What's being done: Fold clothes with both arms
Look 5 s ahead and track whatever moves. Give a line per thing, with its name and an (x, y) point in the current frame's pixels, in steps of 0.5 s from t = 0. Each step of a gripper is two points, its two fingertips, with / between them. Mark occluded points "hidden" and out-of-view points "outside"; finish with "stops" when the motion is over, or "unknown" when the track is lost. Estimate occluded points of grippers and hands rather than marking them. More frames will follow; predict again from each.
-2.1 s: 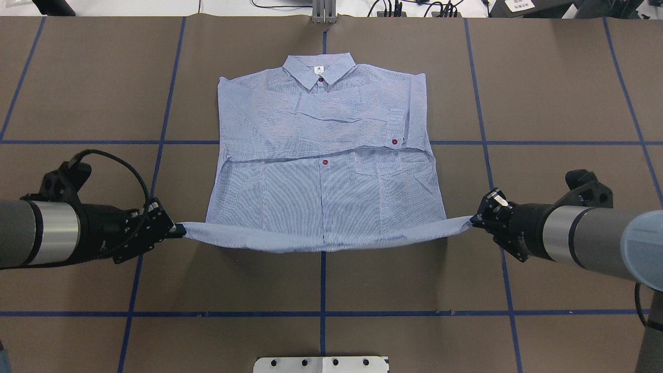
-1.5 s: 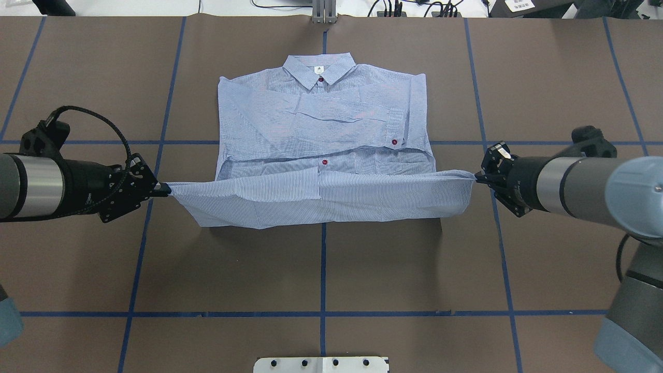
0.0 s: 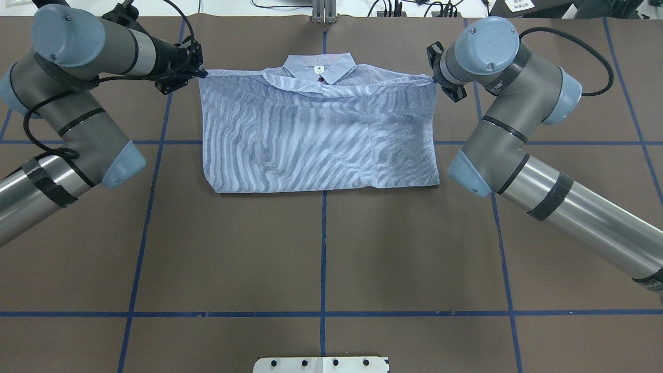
robot's left gripper: (204, 73)/(204, 73) (210, 68)/(211, 68) (216, 64)/(216, 64) (214, 69)/(217, 66) (210, 71)/(219, 59) (211, 66)/(220, 54) (209, 67)/(218, 55) stops
robot's right gripper: (437, 79)/(437, 80) (432, 80)/(432, 81) (434, 81)/(434, 81) (434, 80)/(434, 81) (427, 65)/(435, 79) (423, 74)/(433, 93) (425, 139)/(439, 161) (424, 162)/(438, 184) (426, 169)/(440, 190) (431, 177)/(433, 181) (436, 178)/(436, 179)

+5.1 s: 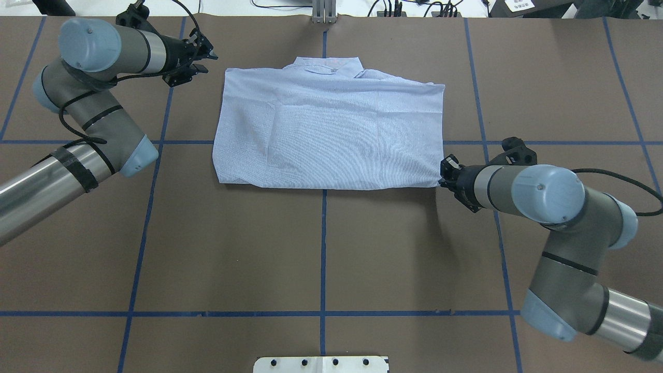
light blue striped shirt: (328, 128) (365, 188) (380, 217) (381, 222) (381, 222) (381, 222) (381, 222) (382, 222) (347, 207) (332, 195) (327, 186)
robot's left gripper: (206, 68)/(215, 56) (212, 71)/(221, 58) (232, 113)/(243, 99) (239, 172)/(255, 157) (244, 196)/(261, 182) (245, 207)/(262, 193) (247, 209)/(262, 197) (255, 202)/(256, 202) (244, 150)/(244, 149) (254, 83)/(255, 82) (255, 69)/(265, 61)
robot's right gripper: (441, 182)/(442, 183) (455, 266)/(456, 267) (439, 371)/outside (424, 324)/(459, 353) (426, 279)/(459, 311) (426, 276)/(458, 308) (427, 274)/(459, 306) (427, 273)/(459, 306) (425, 274)/(457, 306) (420, 270)/(451, 302) (404, 262)/(434, 292)

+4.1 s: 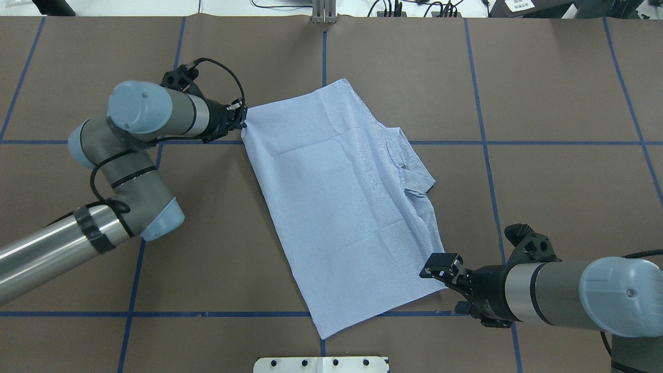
light blue striped shirt: (335, 202) (330, 193) (326, 183) (321, 173) stops
robot's left gripper: (243, 124)/(244, 124) (258, 74)/(258, 74) (251, 71)/(267, 58) (243, 80)/(261, 64) (242, 80)/(260, 65) (241, 80)/(259, 65) (238, 83)/(257, 67) (238, 83)/(256, 68) (238, 84)/(256, 68) (235, 153)/(251, 134) (242, 247)/(257, 229)
robot's right gripper: (423, 273)/(455, 305) (417, 268)/(449, 299) (401, 259)/(430, 289) (379, 255)/(406, 284) (365, 259)/(392, 287) (369, 251)/(392, 276) (368, 250)/(388, 272) (377, 259)/(379, 262) stops

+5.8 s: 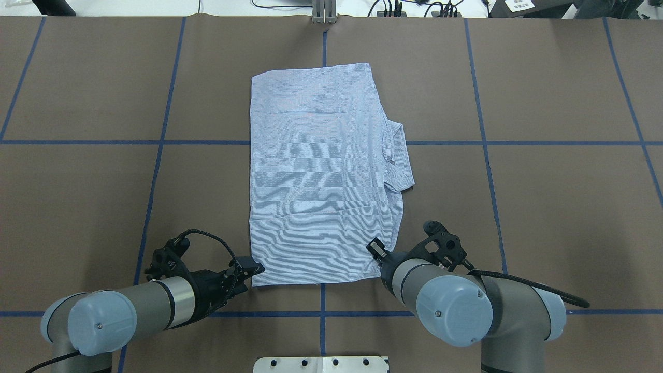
light blue striped shirt: (322, 175) (322, 175) (322, 175) (322, 175) (322, 175) (322, 176) (324, 177) (324, 172) (323, 158) (321, 146) (320, 135)
robot's left gripper: (246, 284)/(262, 266) (248, 285)/(264, 268) (251, 289)/(267, 273) (253, 290)/(266, 278) (260, 284)/(261, 283) (264, 282)/(264, 282) (261, 280)/(262, 280) (264, 225)/(264, 225) (259, 157)/(259, 157) (253, 111)/(253, 111) (247, 102)/(247, 102)
robot's right gripper: (378, 257)/(379, 258) (378, 257)/(379, 258) (379, 257)/(380, 258) (379, 257)/(380, 258) (379, 257)/(380, 258) (382, 257)/(383, 258) (394, 261)/(395, 263) (386, 209)/(386, 210) (376, 145)/(377, 147) (364, 108)/(365, 110) (362, 91)/(363, 92)

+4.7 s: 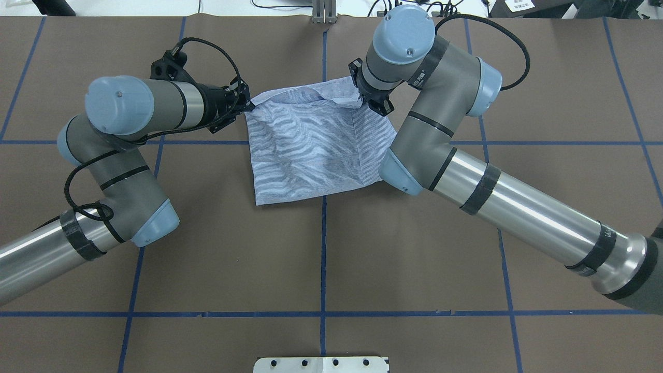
light blue striped shirt: (319, 142) (320, 129) (318, 116) (317, 104) (317, 92) (316, 84) stops
robot's left gripper: (251, 106)/(251, 105) (247, 99)/(248, 99) (249, 87)/(250, 86) (244, 69)/(244, 69) (237, 52)/(237, 52) (238, 51)/(240, 49) (228, 53)/(241, 33) (209, 59)/(226, 43) (128, 65)/(149, 60) outside/(13, 64) outside
robot's right gripper: (363, 99)/(364, 101) (361, 85)/(362, 86) (354, 68)/(355, 70) (351, 44)/(352, 45) (353, 37)/(354, 38) (349, 29)/(353, 34) (331, 3)/(352, 33) (351, 8)/(377, 37) (442, 17)/(476, 36) (564, 36)/(602, 48) outside

